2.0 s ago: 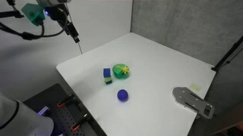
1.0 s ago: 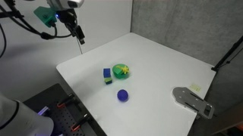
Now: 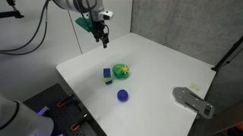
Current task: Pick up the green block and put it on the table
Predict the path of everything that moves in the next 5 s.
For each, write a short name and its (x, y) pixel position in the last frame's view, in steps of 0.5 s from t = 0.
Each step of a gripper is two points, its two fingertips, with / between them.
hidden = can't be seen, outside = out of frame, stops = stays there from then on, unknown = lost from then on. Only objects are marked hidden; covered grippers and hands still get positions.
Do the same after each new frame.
green block: (118, 71) (118, 71) (118, 71) (118, 71) (118, 71) (119, 71) (120, 68) (122, 63) (125, 72) (128, 93) (132, 104)
gripper: (105, 48)/(98, 43) (113, 58)/(107, 52) (117, 67)/(112, 61) (120, 72)/(115, 67) (121, 73)/(116, 68) (121, 73)/(117, 69) (121, 66)/(118, 63) (122, 59)/(119, 55) (129, 73)/(126, 69) (129, 96)/(128, 90) (134, 107)/(133, 101)

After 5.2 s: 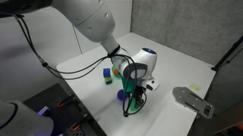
green block: (134, 105) (134, 98) (134, 93) (129, 93) (123, 94) (121, 94) stops
purple spiky ball: (123, 95) (123, 95) (123, 95) (118, 96) (113, 96) (111, 96) stops
gripper: (136, 108)/(134, 101) (138, 101)/(136, 95) (136, 95)/(134, 90) (130, 95)/(128, 91) (123, 94)/(122, 89) (122, 96)/(119, 88) (123, 82)/(119, 74) (117, 64)/(112, 57) (109, 56)/(103, 50) (101, 53)/(95, 46) (96, 44)/(88, 38)

